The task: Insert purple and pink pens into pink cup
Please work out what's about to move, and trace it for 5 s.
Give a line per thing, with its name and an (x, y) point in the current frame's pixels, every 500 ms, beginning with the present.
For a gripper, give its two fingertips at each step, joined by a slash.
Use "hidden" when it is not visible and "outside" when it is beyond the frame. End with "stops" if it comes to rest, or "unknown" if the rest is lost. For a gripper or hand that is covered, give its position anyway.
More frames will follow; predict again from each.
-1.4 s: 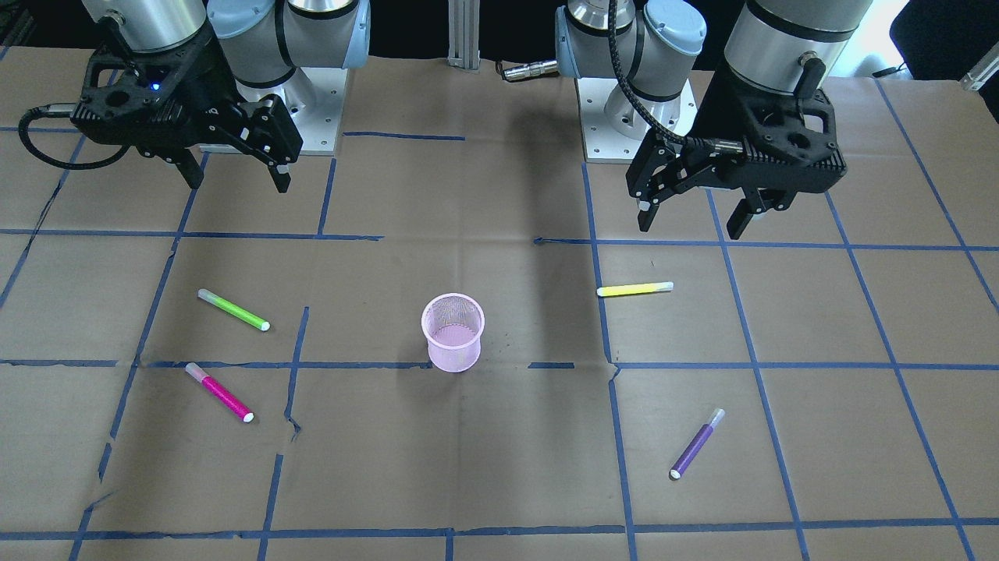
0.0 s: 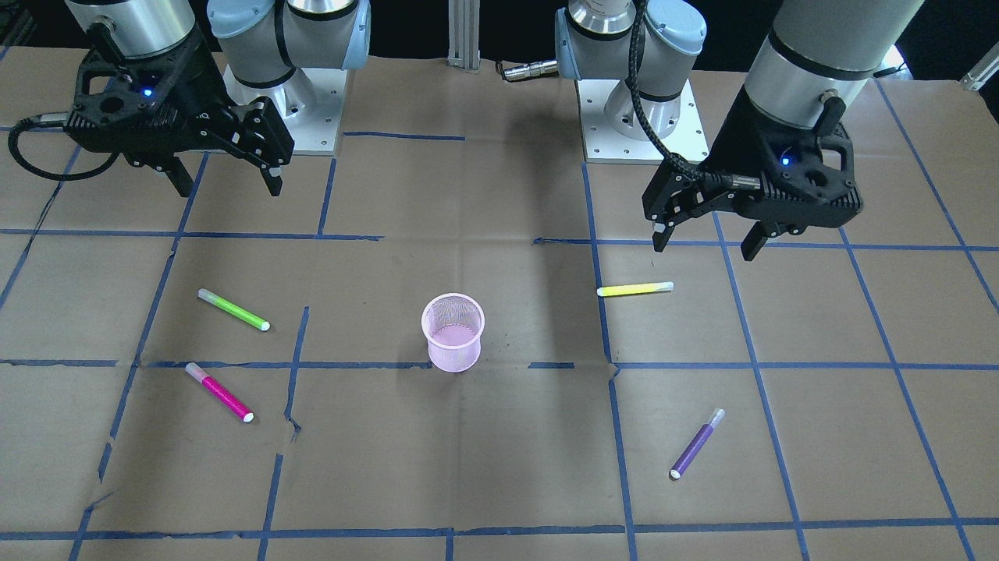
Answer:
robot's left gripper: (739, 257)/(658, 248) (729, 325)/(654, 305) (768, 388)/(699, 352) (767, 435)/(705, 394) (741, 471)/(687, 426) (736, 480)/(685, 435) (721, 482)/(674, 439) (705, 479)/(663, 437) (707, 476)/(666, 433) (702, 474)/(664, 432) (686, 457)/(676, 446)
robot's right gripper: (278, 195)/(196, 194) (226, 191)/(138, 210) (166, 209)/(82, 245) (159, 274)/(87, 316) (186, 336)/(124, 381) (213, 378)/(158, 425) (231, 380)/(180, 425) (240, 371)/(190, 412) (240, 371)/(190, 413) (244, 376)/(195, 416) (237, 382)/(205, 410)

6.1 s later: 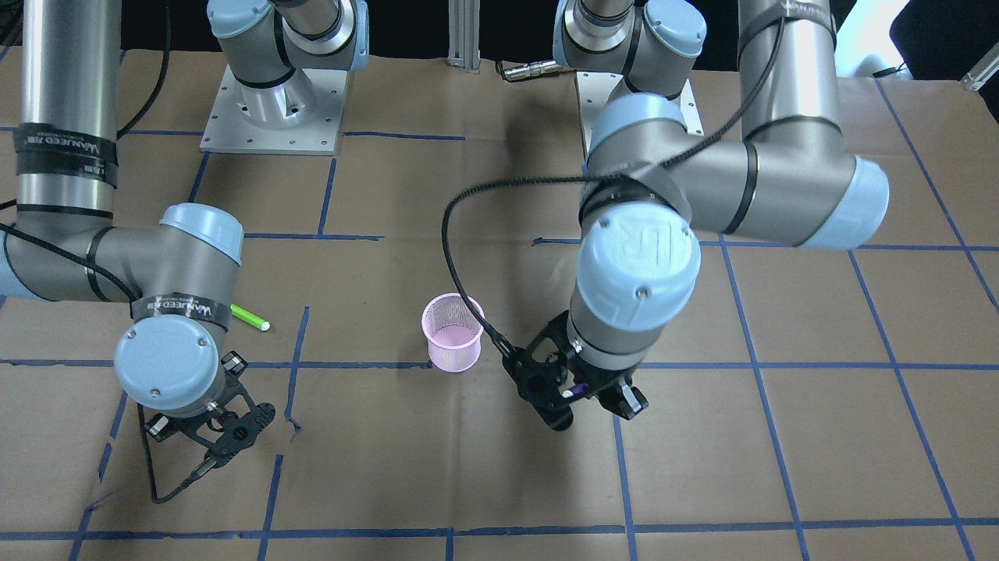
purple pen: (584, 388) (537, 309) (499, 255) (480, 265) (462, 275) (449, 291) (443, 314) (444, 325) (446, 329) stops
pink pen: hidden hidden (165, 343) (178, 318) (192, 293) (201, 277) (204, 274) (204, 270) (213, 271) (222, 273) (255, 273)
robot's left gripper: (584, 384)/(576, 373) (521, 276)/(513, 265) (475, 254)/(469, 243) (448, 262)/(443, 252) (440, 279)/(435, 269) (436, 300)/(432, 290) (428, 318)/(424, 308) (431, 326)/(421, 303) (443, 314)/(419, 265) (520, 249)/(478, 199) (615, 229)/(549, 191)
robot's right gripper: (213, 399)/(203, 408) (169, 374)/(159, 386) (168, 309)/(160, 321) (203, 286)/(195, 298) (205, 280)/(197, 292) (208, 275)/(200, 287) (208, 275)/(201, 287) (212, 269)/(206, 281) (216, 270)/(210, 282) (229, 272)/(224, 285) (263, 272)/(258, 284)

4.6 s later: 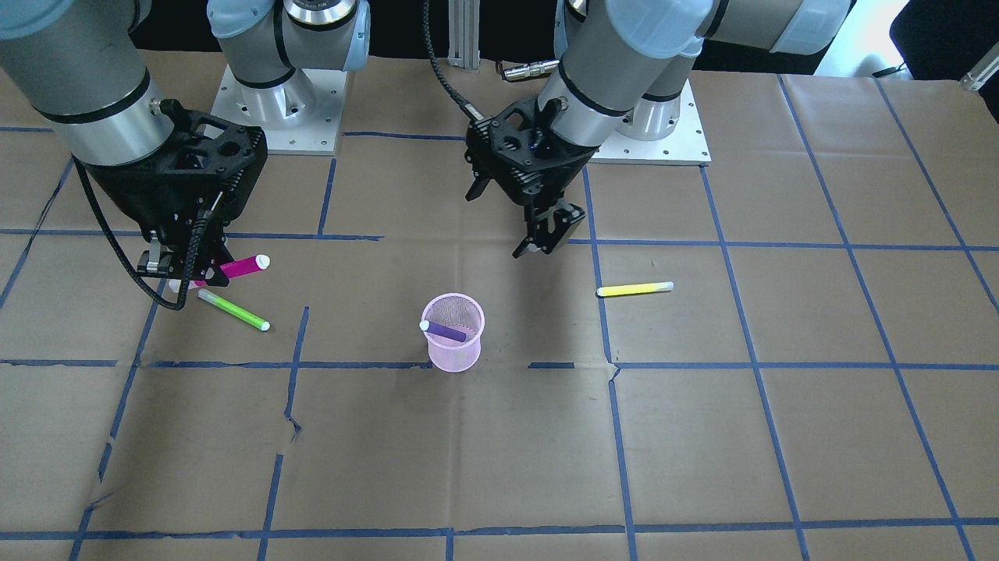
pink pen: (223, 273) (260, 273) (357, 272) (452, 271) (477, 269) (485, 276) (472, 295) (470, 312) (462, 328) stops
robot's left gripper: (534, 246)/(488, 196) (631, 223)/(562, 189) (717, 187)/(637, 177) (748, 156)/(670, 155) stops
robot's right gripper: (233, 272)/(228, 284) (267, 271)/(262, 283) (330, 278)/(325, 290) (458, 271)/(454, 282) (502, 270)/(498, 280) (489, 276)/(484, 285) (480, 296)/(475, 306) (480, 311)/(475, 320) (487, 292)/(463, 332) (485, 267)/(441, 319) (417, 264)/(352, 301)

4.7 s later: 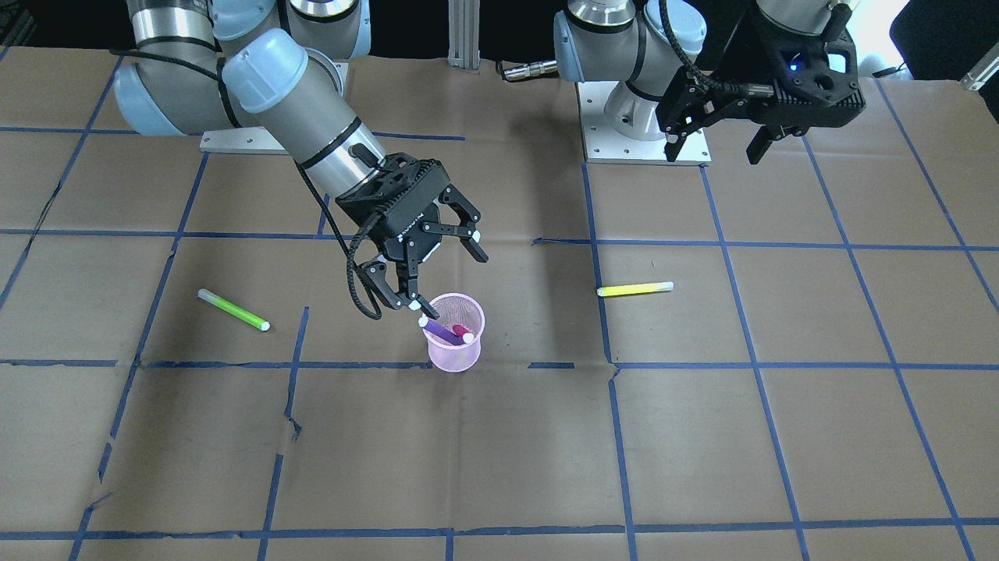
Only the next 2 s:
robot's right gripper: (464, 263)/(411, 312) (379, 258)/(309, 285) (308, 208)/(230, 211) (266, 177)/(189, 170) (253, 163)/(175, 155)

